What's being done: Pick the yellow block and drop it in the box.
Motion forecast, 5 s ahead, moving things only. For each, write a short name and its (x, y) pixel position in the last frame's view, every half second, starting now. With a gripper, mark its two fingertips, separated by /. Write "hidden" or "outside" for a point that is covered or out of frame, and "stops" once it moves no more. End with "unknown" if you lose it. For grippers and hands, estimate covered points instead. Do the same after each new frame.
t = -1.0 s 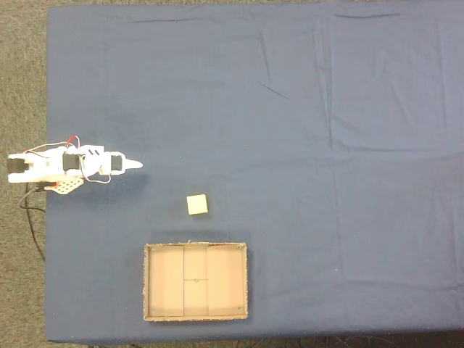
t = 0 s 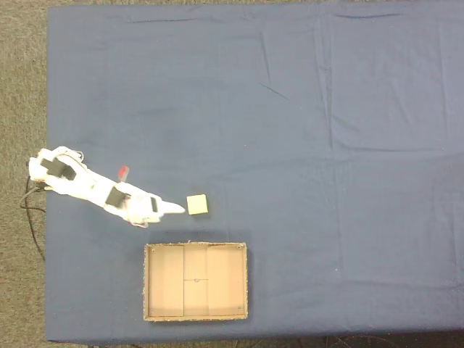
yellow block: (197, 204) (198, 205) (199, 205) (183, 225) (177, 272) (180, 282) (184, 283) stops
gripper: (164, 219)/(183, 213) (188, 207)/(208, 204) (191, 204)/(204, 201) (180, 215)/(192, 213) (168, 278)/(180, 280) (173, 258)/(186, 260) (147, 159)/(147, 159) (142, 162)/(142, 162) stops

